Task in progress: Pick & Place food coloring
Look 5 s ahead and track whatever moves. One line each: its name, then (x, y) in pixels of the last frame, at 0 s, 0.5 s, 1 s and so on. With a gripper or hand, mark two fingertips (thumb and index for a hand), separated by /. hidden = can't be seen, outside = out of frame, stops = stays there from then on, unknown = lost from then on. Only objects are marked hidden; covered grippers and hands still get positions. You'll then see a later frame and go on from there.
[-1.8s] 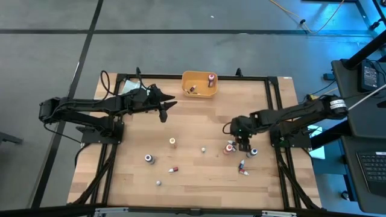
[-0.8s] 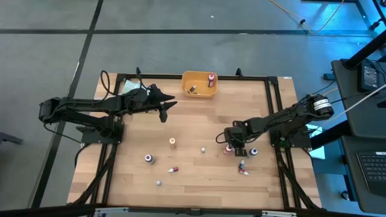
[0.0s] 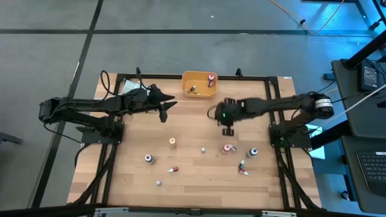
robot's right gripper: (220, 120)/(220, 117) (199, 88)/(201, 85) (192, 79)/(193, 76) (192, 86)/(193, 84) (192, 88)/(193, 85) (191, 86)/(193, 82) (197, 109)/(197, 104) (226, 123)/(227, 118) (232, 142)/(233, 137) (233, 147)/(234, 142) (233, 148)/(235, 142)

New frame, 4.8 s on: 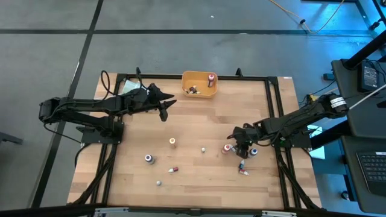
small blue-gray dropper bottle: (233, 148) (233, 148) (233, 148) (233, 148) (227, 128) (209, 92) (195, 77) hidden hidden hidden hidden
robot's right gripper: (235, 147)/(236, 143) (233, 150)/(235, 142) (232, 151)/(233, 144) (232, 147)/(233, 145) (231, 131)/(231, 128) (208, 91)/(209, 88) (191, 81)/(192, 78) (191, 88)/(192, 86) (191, 90)/(192, 88) stops

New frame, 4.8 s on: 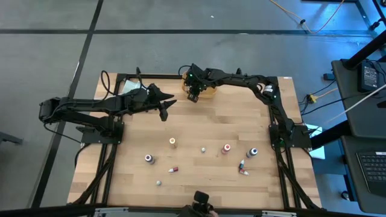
large red food coloring bottle: (226, 149) (226, 149) (226, 149) (226, 149) (226, 149) (226, 149) (226, 149) (226, 149) (222, 125) (213, 91) (207, 72)
robot's right gripper: (191, 91)/(193, 87) (196, 100)/(196, 95) (224, 127)/(222, 121) (225, 147)/(223, 141) (224, 148)/(222, 140) (227, 150)/(225, 137) (227, 153)/(225, 143) (226, 149)/(225, 143) (224, 139)/(224, 134) (216, 83)/(218, 79) (203, 73)/(205, 69)

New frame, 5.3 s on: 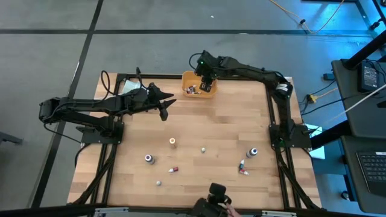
operator's hand: (227, 210)/(226, 204) (221, 203)/(226, 200) (222, 204)/(227, 199) (226, 208)/(228, 201) outside outside outside outside outside outside outside
robot's right gripper: (204, 79)/(206, 75) (204, 82)/(205, 77) (205, 80)/(207, 75) (202, 80)/(204, 74) (206, 94)/(207, 87) (235, 126)/(236, 119) (249, 151)/(249, 144) (248, 158)/(248, 149) (252, 155)/(253, 143) (253, 155)/(254, 146) (250, 153)/(251, 148)

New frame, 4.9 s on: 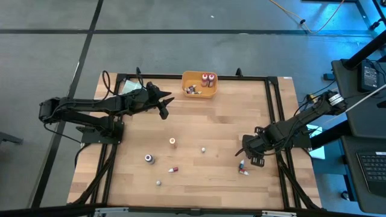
large blue food coloring bottle: hidden (234, 113) (221, 77) (211, 83) hidden hidden hidden (210, 86) hidden (210, 86) (210, 86)
robot's right gripper: (252, 153)/(253, 149) (238, 115)/(240, 111) (222, 81)/(224, 76) (214, 86)/(215, 82) (213, 88)/(214, 84) (211, 86)/(213, 81) (213, 84)/(215, 79) (210, 79)/(212, 73) (206, 87)/(208, 82) (215, 112)/(215, 105) (237, 149)/(237, 143)

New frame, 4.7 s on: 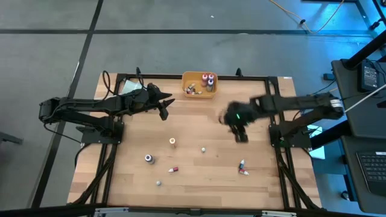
robot's right gripper: (228, 131)/(227, 124) (238, 158)/(238, 152) (238, 169)/(236, 159) (235, 172)/(234, 163) (243, 166)/(239, 156) (244, 166)/(239, 158) (243, 166)/(238, 159) (241, 165)/(238, 161) (240, 164)/(239, 161) (224, 124)/(224, 121) (202, 81)/(204, 78)

